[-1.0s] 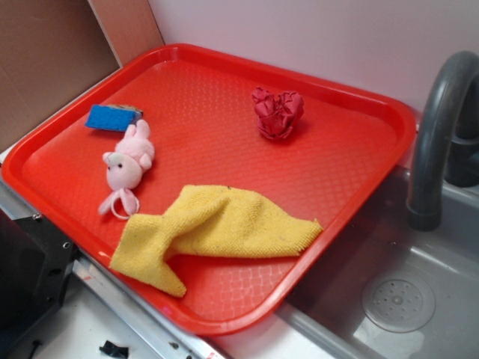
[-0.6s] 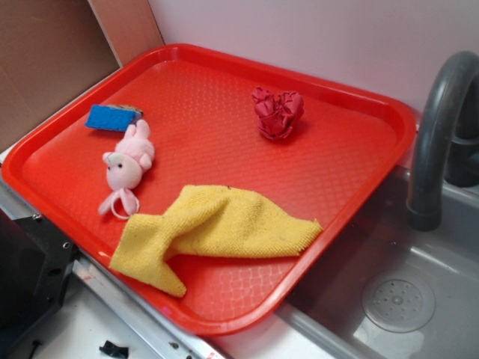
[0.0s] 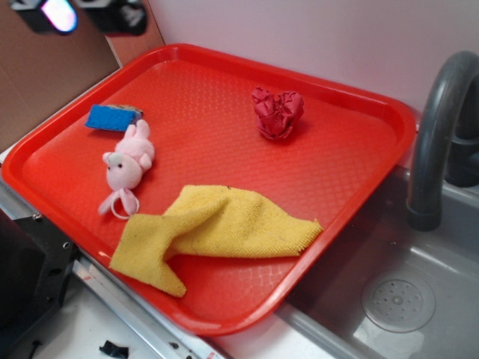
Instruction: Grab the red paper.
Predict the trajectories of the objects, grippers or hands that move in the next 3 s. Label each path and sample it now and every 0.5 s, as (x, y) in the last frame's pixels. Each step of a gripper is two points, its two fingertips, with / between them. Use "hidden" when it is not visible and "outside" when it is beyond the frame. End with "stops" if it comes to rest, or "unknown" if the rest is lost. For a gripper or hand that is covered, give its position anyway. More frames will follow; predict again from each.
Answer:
crumpled red paper: (278, 113) (278, 113) (277, 112) (275, 110) (263, 103) (231, 91) (153, 38)
robot's right gripper: (78, 29)/(133, 29) (185, 57)/(243, 45) (247, 98)/(303, 98) (259, 111)/(312, 114) (266, 111)/(301, 112) (238, 94)/(260, 96) (155, 30)/(170, 32)

